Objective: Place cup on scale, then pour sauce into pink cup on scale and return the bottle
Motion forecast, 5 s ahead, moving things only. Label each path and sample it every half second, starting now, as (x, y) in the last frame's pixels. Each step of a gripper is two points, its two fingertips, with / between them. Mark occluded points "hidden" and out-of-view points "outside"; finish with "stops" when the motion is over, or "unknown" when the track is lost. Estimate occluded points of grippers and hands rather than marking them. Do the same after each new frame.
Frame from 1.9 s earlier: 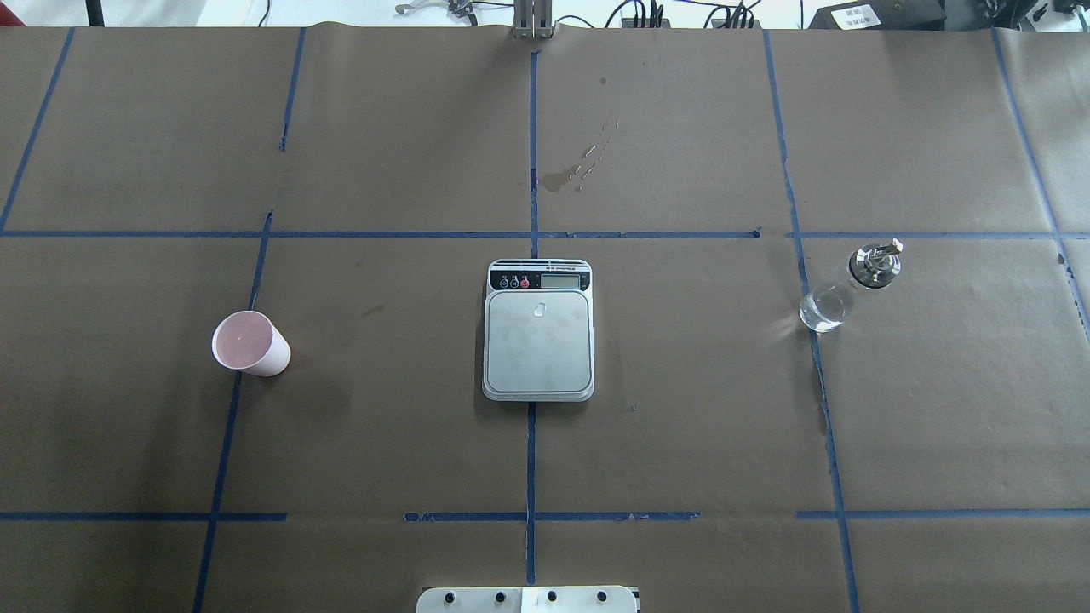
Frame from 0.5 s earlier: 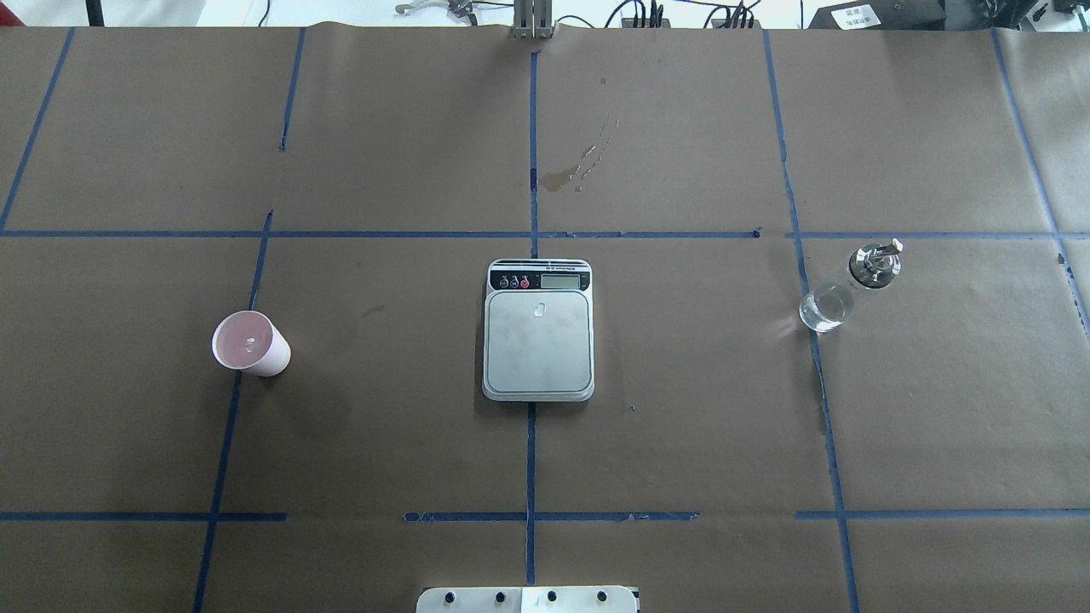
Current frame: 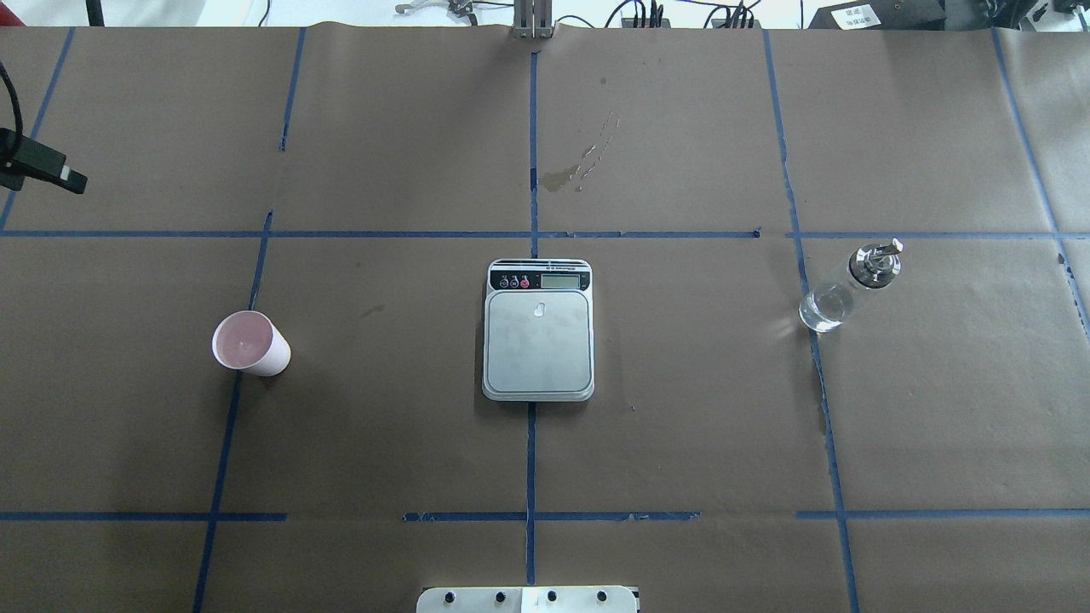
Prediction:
pink cup: (250, 344) (250, 344) (250, 344) (250, 344) (250, 344) (250, 344) (255, 341) (262, 326) (344, 274) (465, 261) (517, 275)
robot's left gripper: (24, 182)/(82, 185) (134, 269)/(193, 251) (196, 332)/(255, 311) (200, 353)/(259, 333) (184, 361)/(241, 344) (199, 361)/(240, 349) (225, 355)/(235, 352) (234, 336)/(236, 335) (304, 289)/(306, 288) (438, 278)/(440, 276) (502, 289)/(504, 288)
robot's right gripper: outside outside outside outside outside outside outside (1071, 216)/outside (980, 226)/(1048, 230) (954, 230)/(1027, 240) (948, 274)/(1028, 280)

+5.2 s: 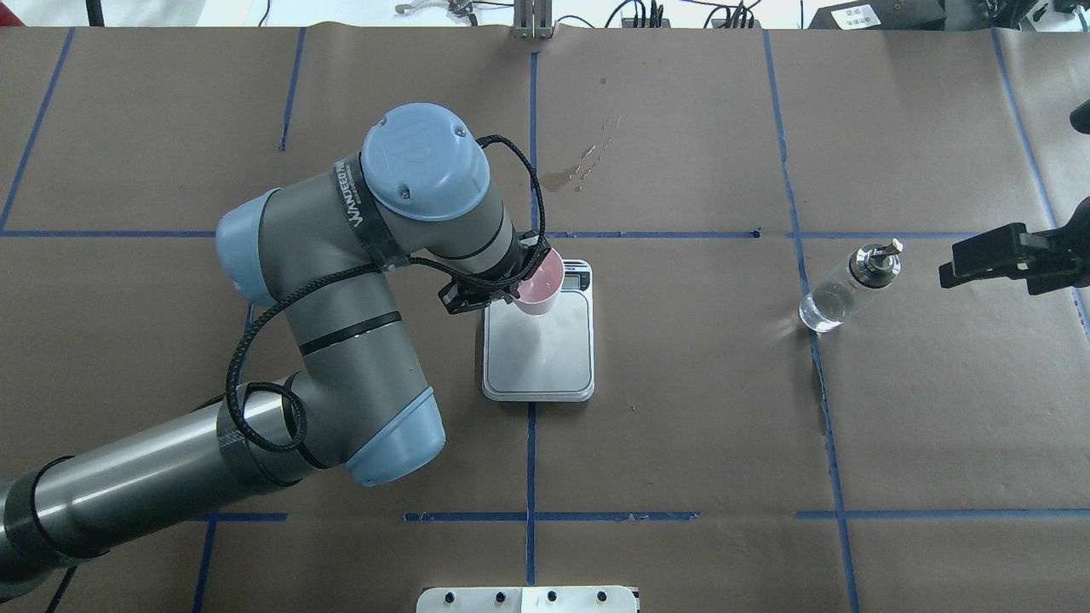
pink cup: (536, 281) (539, 305) (540, 317) stops
robot's left gripper: (508, 295)/(510, 294) (512, 321)/(514, 320) (513, 330)/(515, 329) (508, 335)/(518, 330) (484, 347)/(543, 313) (468, 339)/(537, 304) (434, 295)/(506, 260) (379, 263)/(452, 232) (303, 236)/(381, 215) (232, 224)/(313, 214) (157, 203)/(242, 207)
robot's right gripper: (941, 280)/(1022, 286) (921, 296)/(1004, 303) (920, 313)/(1001, 321) (912, 324)/(993, 330) (905, 326)/(986, 330) (901, 334)/(982, 334) (845, 354)/(921, 354) (828, 350)/(899, 345) (817, 341)/(886, 334) (811, 325)/(880, 318) (817, 288)/(887, 283)

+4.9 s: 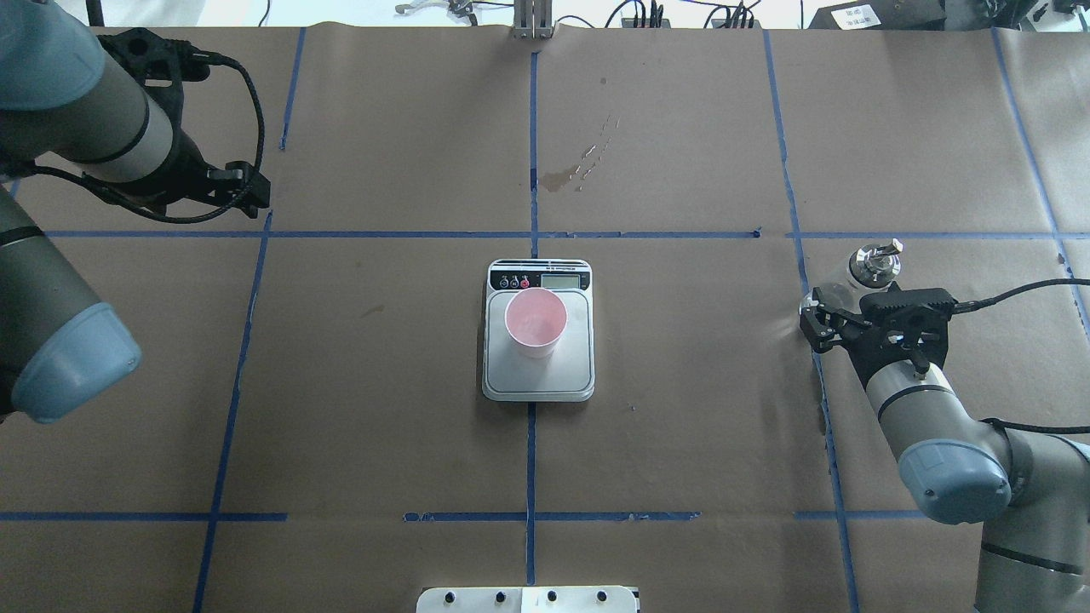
clear glass bottle with metal spout: (848, 288) (841, 267) (833, 247) (826, 227) (783, 203) (770, 207) (739, 229) (704, 255) (683, 268) (663, 261) (652, 249)
robot's left gripper: (169, 206)/(253, 209) (126, 185)/(212, 193) (126, 177)/(213, 185) (78, 139)/(169, 151) outside/(11, 153) outside outside outside outside stops
robot's right gripper: (816, 292)/(885, 287) (804, 276)/(872, 272) (807, 260)/(854, 253) (795, 232)/(842, 212) (744, 210)/(792, 184) (735, 213)/(778, 178) (728, 224)/(763, 183) (680, 257)/(706, 217) (671, 270)/(685, 232) (652, 262)/(658, 226) (644, 250)/(645, 215)

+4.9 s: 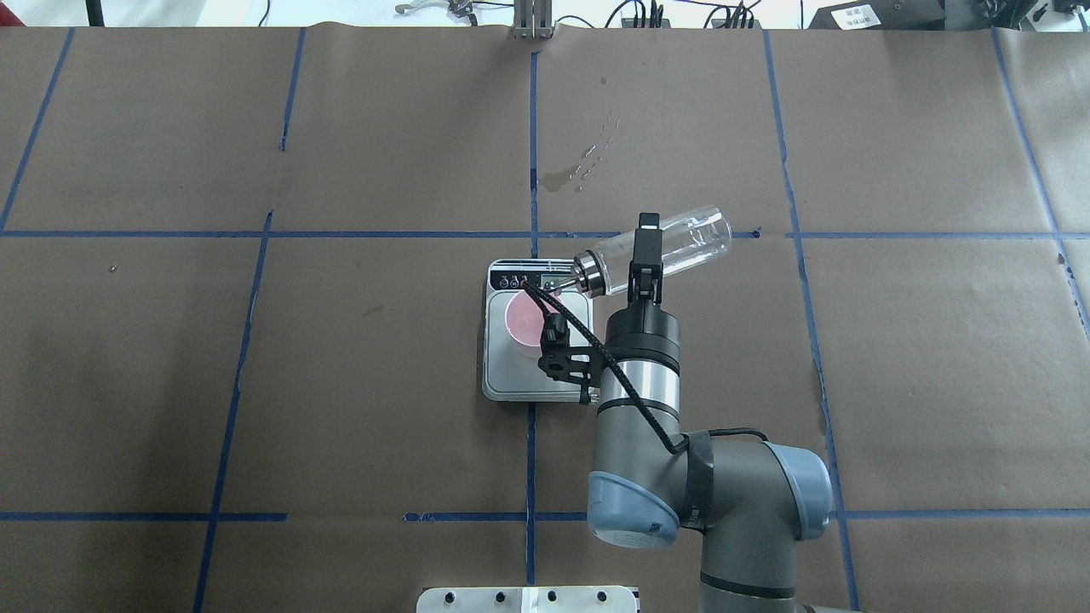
clear glass bottle with metal spout: (652, 252) (650, 235) (646, 227) (649, 228) (654, 232) (655, 239) (656, 243) (666, 244) (700, 240) (737, 237) (767, 239)
robot's right gripper: (646, 251)/(648, 216) (649, 233)/(640, 201) (651, 223)/(631, 194) (653, 224)/(633, 195) (654, 230)/(641, 200) (651, 238)/(648, 206) (640, 243)/(648, 210) (650, 243)/(677, 209) (667, 244)/(710, 213) (708, 241)/(756, 216) (716, 248)/(766, 231)

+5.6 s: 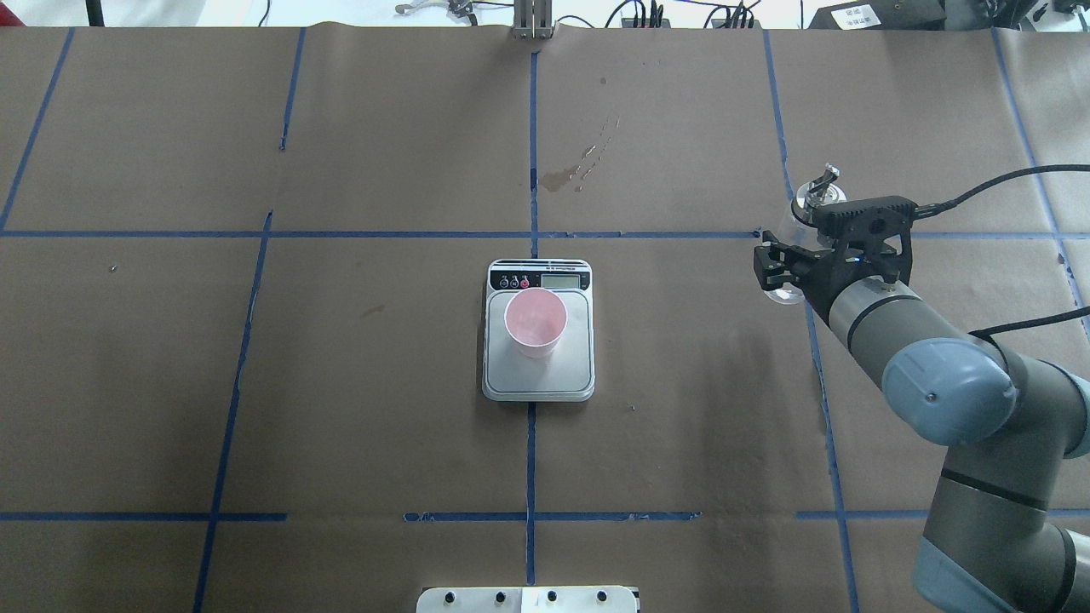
clear glass bottle with metal spout: (804, 240) (824, 248) (831, 256) (834, 259) (826, 261) (820, 265) stops
robot's right gripper: (766, 237)/(815, 231) (791, 240)/(836, 236) (800, 246)/(845, 242) (802, 250)/(846, 246) (794, 254)/(838, 249) (789, 256)/(833, 252) (786, 258)/(837, 253) (784, 266)/(847, 258) (790, 282)/(852, 273) (812, 316)/(874, 306) (834, 379)/(899, 368)

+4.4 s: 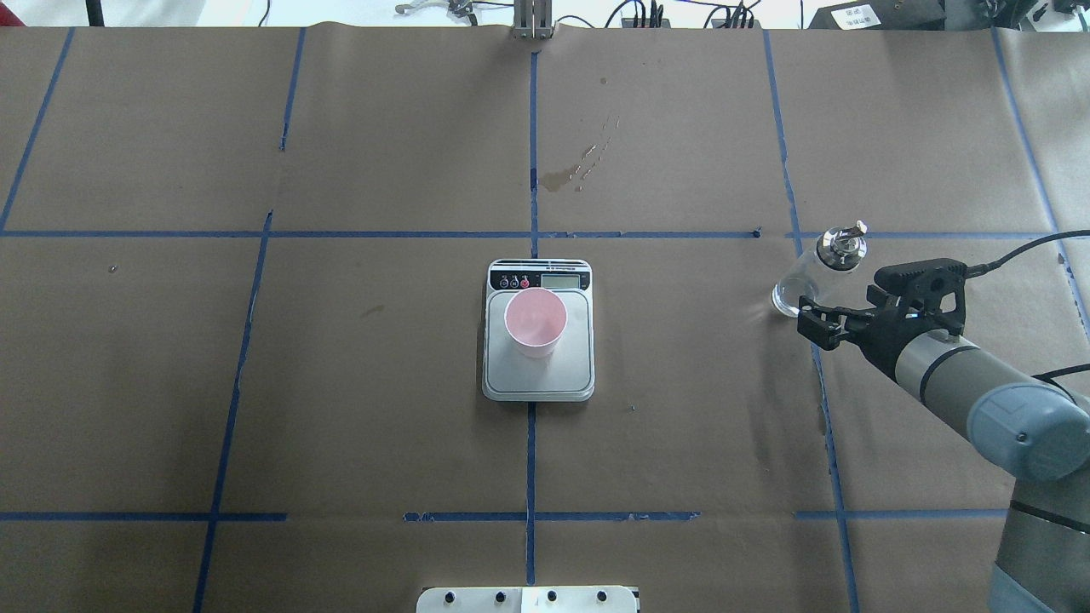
robot's right gripper: (803, 304)/(865, 294) (831, 363)/(895, 352) (864, 381)/(935, 376) (916, 347)/(990, 350) (1018, 302)/outside outside outside outside outside outside outside

